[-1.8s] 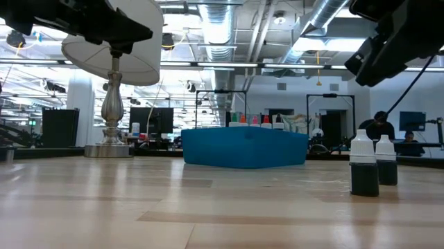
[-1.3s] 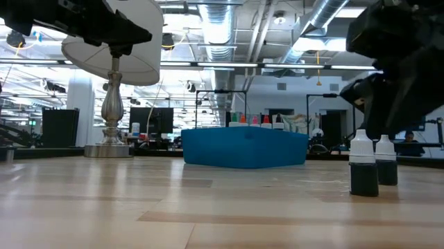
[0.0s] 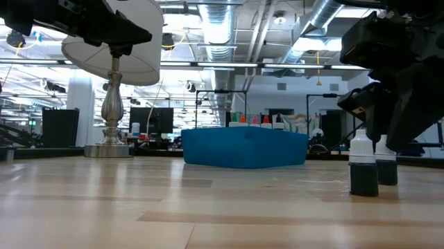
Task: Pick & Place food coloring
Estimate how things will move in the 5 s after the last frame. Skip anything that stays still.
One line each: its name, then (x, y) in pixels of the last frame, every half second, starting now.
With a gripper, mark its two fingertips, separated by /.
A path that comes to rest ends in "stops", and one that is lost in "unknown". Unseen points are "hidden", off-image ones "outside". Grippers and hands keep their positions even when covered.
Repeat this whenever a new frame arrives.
dark food coloring bottle with white cap: (386, 160) (377, 153) (367, 145) (334, 121) (271, 95) (241, 100) hidden hidden hidden hidden hidden
robot's right gripper: (392, 148)/(375, 150) (387, 148)/(378, 149) (385, 146)/(377, 147) (337, 111)/(331, 113) (274, 84)/(272, 85) (244, 91)/(243, 92) (232, 118)/(233, 118) (231, 129)/(232, 129) (232, 130)/(233, 130) (233, 143)/(234, 143) (231, 142)/(232, 142)

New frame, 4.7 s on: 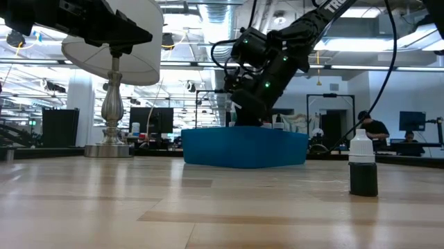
robot's left gripper: (152, 37)/(149, 36) (152, 37)/(149, 36) (152, 37)/(149, 35) (151, 37)/(149, 36) (152, 37)/(149, 36) (152, 37)/(149, 36) (152, 37)/(149, 36) (153, 40)/(150, 38) (147, 45)/(144, 43) (140, 55)/(136, 52) (43, 45)/(32, 35)
robot's right gripper: (231, 142)/(232, 142) (233, 143)/(234, 143) (232, 144)/(234, 144) (230, 150)/(231, 150) (233, 154)/(234, 154) (233, 154)/(235, 153) (226, 141)/(228, 141) (229, 104)/(229, 105) (302, 44)/(297, 50) (385, 52)/(371, 60) (403, 36)/(385, 45)

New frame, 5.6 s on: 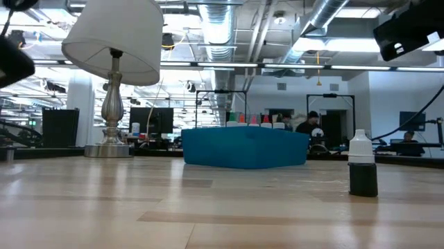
robot's left gripper: outside outside outside outside outside outside (59, 145)/(48, 144) (188, 103)/(186, 102) (217, 94)/(217, 93) (218, 136)/(218, 136) (218, 138)/(218, 138)
robot's right gripper: (402, 21)/(384, 32) (400, 12)/(382, 24) (400, 12)/(382, 24) (400, 9)/(381, 21) (400, 9)/(381, 21) (399, 8)/(381, 21) (399, 9)/(381, 21) (400, 9)/(382, 21) (401, 17)/(383, 28) (399, 24)/(381, 34) (383, 31)/(369, 40)

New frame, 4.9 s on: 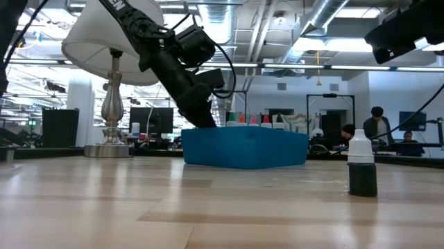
robot's left gripper: (218, 138)/(219, 138) (213, 141)/(214, 141) (213, 141)/(213, 141) (213, 141)/(214, 141) (213, 141)/(214, 141) (224, 133)/(224, 133) (224, 133)/(225, 133) (229, 117)/(227, 115) (238, 103)/(236, 101) stops
robot's right gripper: (384, 31)/(369, 40) (384, 31)/(369, 40) (384, 31)/(369, 40) (384, 31)/(369, 40) (384, 31)/(369, 41) (385, 35)/(370, 44) (385, 38)/(371, 47) (420, 84)/(404, 92) outside outside outside

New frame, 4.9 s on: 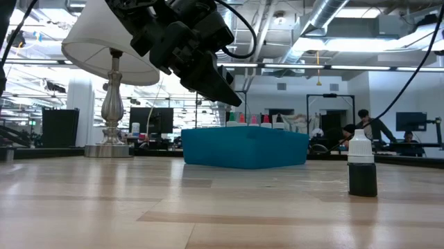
purple food coloring bottle: hidden hidden hidden hidden hidden (362, 125) (290, 111) hidden hidden hidden hidden
robot's left gripper: (239, 103)/(237, 102) (238, 104)/(237, 102) (238, 104)/(236, 102) (238, 104)/(236, 102) (239, 107)/(238, 106) (220, 98)/(219, 98) (200, 108)/(199, 108) stops
robot's right gripper: outside outside outside outside outside (356, 119)/(352, 120) (292, 91)/(291, 92) (260, 119)/(261, 119) (258, 146)/(259, 146) (258, 148)/(259, 148) (253, 141)/(256, 141)

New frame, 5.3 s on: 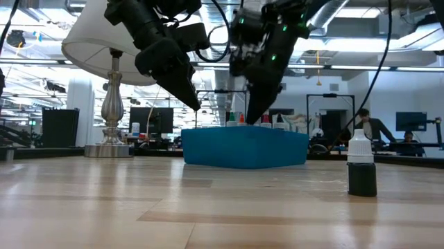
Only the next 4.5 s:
robot's left gripper: (198, 109)/(197, 109) (200, 106)/(199, 107) (210, 97)/(209, 97) (218, 90)/(217, 90) stops
robot's right gripper: (249, 123)/(251, 123) (290, 82)/(288, 85) (399, 66)/(384, 75) outside outside outside outside outside outside outside

